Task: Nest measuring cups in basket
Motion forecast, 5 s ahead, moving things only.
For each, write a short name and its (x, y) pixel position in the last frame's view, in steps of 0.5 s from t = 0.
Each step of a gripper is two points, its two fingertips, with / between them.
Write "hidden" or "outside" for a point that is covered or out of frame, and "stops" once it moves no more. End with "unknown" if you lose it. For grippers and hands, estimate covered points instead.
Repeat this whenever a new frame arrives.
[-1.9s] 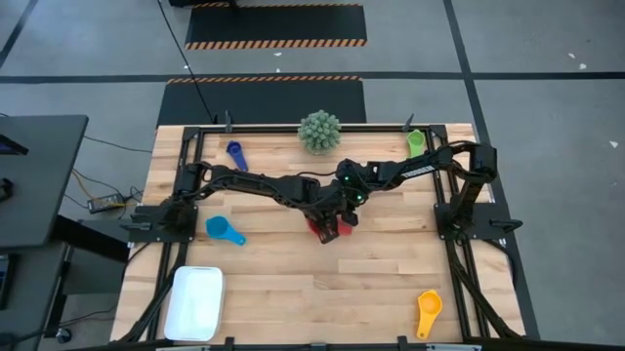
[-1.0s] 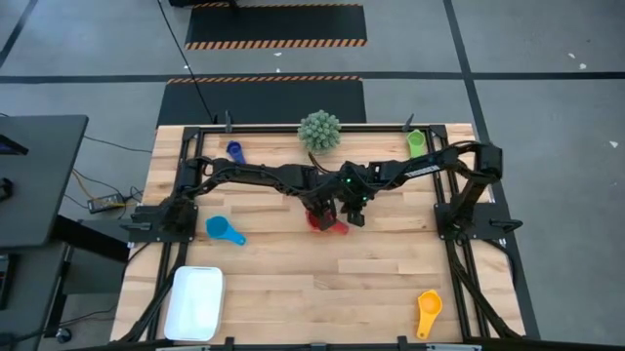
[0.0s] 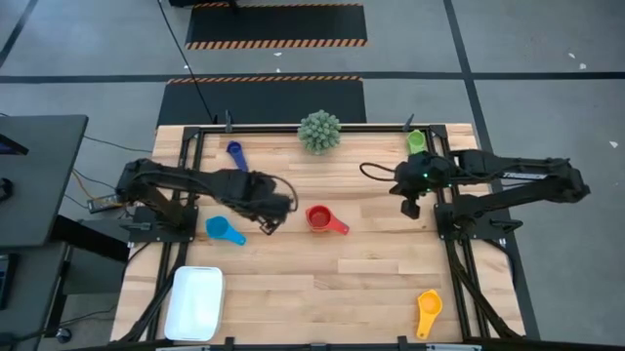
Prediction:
robot's left gripper: (255, 207)/(255, 207) (235, 225)/(235, 225) (213, 230)/(214, 230) (218, 241)/(224, 244) (217, 236)/(223, 241) (217, 236)/(222, 241) (217, 233)/(222, 238) (216, 234)/(221, 239) (217, 234)/(222, 239) (229, 231)/(234, 236) (232, 231)/(232, 232)
robot's right gripper: (390, 192)/(390, 192) (392, 200)/(392, 200) (390, 202)/(390, 202) (390, 203)/(390, 202) (387, 201)/(387, 201) (386, 200)/(386, 200) (383, 199)/(383, 199) (380, 198)/(380, 198) stops

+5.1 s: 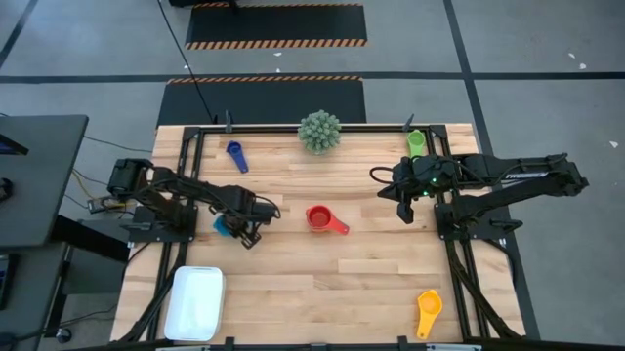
light blue measuring cup: (230, 226) (277, 198) (312, 202) (326, 210) (327, 216) stops
robot's left gripper: (235, 232)/(235, 232) (273, 213)/(273, 213) (312, 213)/(312, 213) (323, 221)/(323, 222) (322, 222)/(322, 224) (322, 221)/(322, 225) (318, 237)/(319, 240) (312, 229)/(312, 229) (308, 203)/(308, 203) (283, 202)/(283, 203) (272, 213)/(272, 213)
robot's right gripper: (378, 196)/(378, 195) (389, 192)/(389, 192) (406, 207)/(406, 207) (408, 209)/(408, 209) (408, 210)/(408, 209) (408, 210)/(408, 210) (406, 203)/(406, 203) (427, 204)/(427, 204) (450, 228)/(450, 228) (456, 247)/(455, 247) (445, 266)/(441, 261)

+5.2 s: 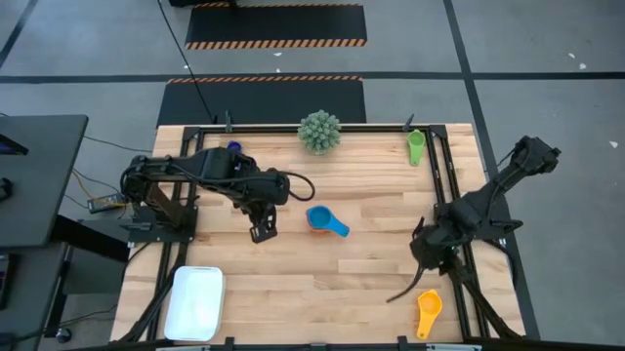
yellow measuring cup: (429, 311) (429, 311) (428, 310) (413, 295) (381, 263) (365, 246) (362, 239) (349, 223) (332, 197) (322, 190) (322, 209)
robot's left gripper: (270, 215)/(270, 215) (270, 214)/(270, 214) (270, 214)/(270, 214) (270, 214)/(270, 214) (271, 210)/(271, 210) (272, 210)/(273, 211) (284, 218)/(288, 227) (277, 211)/(281, 220) (275, 209)/(278, 219) (275, 209)/(278, 219) (277, 196)/(280, 205)
robot's right gripper: (443, 277)/(437, 270) (434, 295)/(427, 287) (427, 303)/(422, 297) (413, 282)/(413, 281) (374, 248)/(373, 247) (363, 228)/(363, 227) (359, 219)/(359, 219) (357, 212)/(357, 212) (345, 202)/(346, 202) (334, 197)/(334, 197) (332, 208)/(332, 208)

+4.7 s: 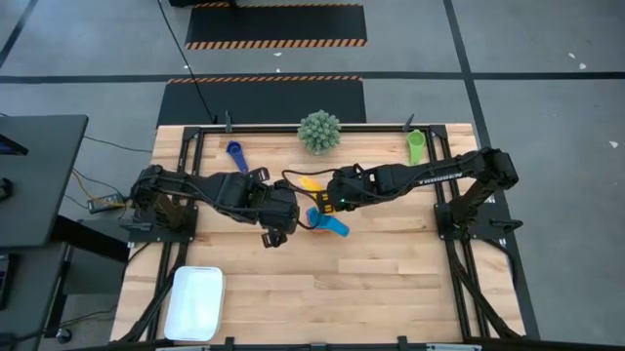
yellow measuring cup: (319, 193) (323, 219) (338, 218) (333, 215) (328, 213) (327, 215) (327, 217) (326, 219) stops
robot's left gripper: (277, 200)/(280, 210) (277, 199)/(280, 208) (273, 213)/(277, 222) (263, 223)/(268, 231) (263, 222)/(268, 230) (263, 222)/(268, 230) (263, 221)/(269, 230) (263, 221)/(269, 230) (264, 221)/(269, 230) (264, 224)/(268, 234) (270, 224)/(272, 228)
robot's right gripper: (332, 202)/(332, 202) (332, 214)/(332, 213) (329, 205)/(328, 204) (320, 203)/(320, 203) (315, 211)/(314, 211) (314, 217)/(313, 217) (313, 220)/(312, 220) (313, 217)/(310, 217) (314, 211)/(310, 211) (317, 171)/(317, 170) (359, 146)/(359, 146)

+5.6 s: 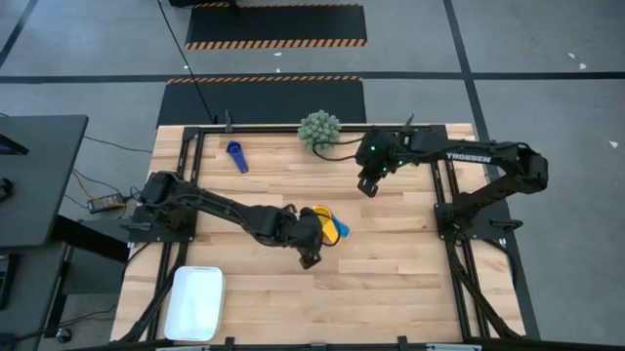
robot's left gripper: (311, 237)/(311, 237) (324, 240)/(324, 240) (323, 234)/(323, 234) (328, 241)/(328, 241) (331, 237)/(332, 237) (330, 241)/(331, 242) (330, 238)/(330, 239) (298, 189)/(298, 189) (259, 170)/(259, 170) (252, 160)/(252, 160) (252, 153)/(252, 153)
robot's right gripper: (358, 176)/(358, 176) (354, 194)/(354, 194) (346, 199)/(346, 199) (338, 215)/(338, 215) (335, 227)/(335, 227) (335, 218)/(335, 218) (343, 194)/(343, 194) (359, 152)/(359, 152) (376, 129)/(377, 129) (391, 129)/(396, 127) (399, 139)/(408, 137)

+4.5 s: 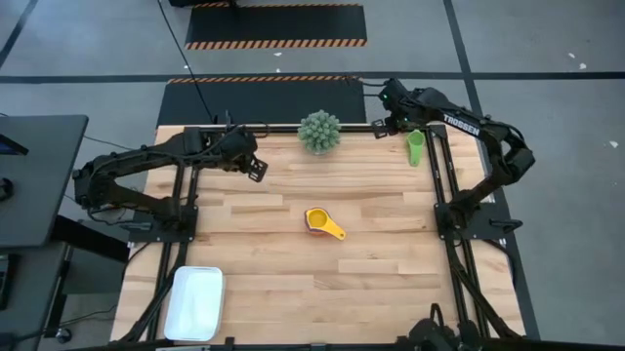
green measuring cup: (416, 145) (416, 145) (416, 145) (414, 146) (407, 150) (383, 161) (352, 193) (333, 211) (328, 218) (327, 222) (327, 224)
robot's left gripper: (252, 160)/(252, 160) (252, 153)/(252, 153) (253, 152)/(254, 152) (253, 152)/(253, 152) (253, 152)/(254, 152) (247, 148)/(247, 148) (231, 145)/(232, 146) stops
robot's right gripper: (391, 129)/(396, 127) (399, 139)/(408, 137) (404, 141)/(413, 138) (401, 145)/(407, 143) (399, 150)/(400, 150) (370, 156)/(370, 155) (335, 184)/(336, 184) (314, 208)/(314, 208) (313, 217)/(314, 216) (312, 224)/(313, 223) (313, 228)/(314, 225)

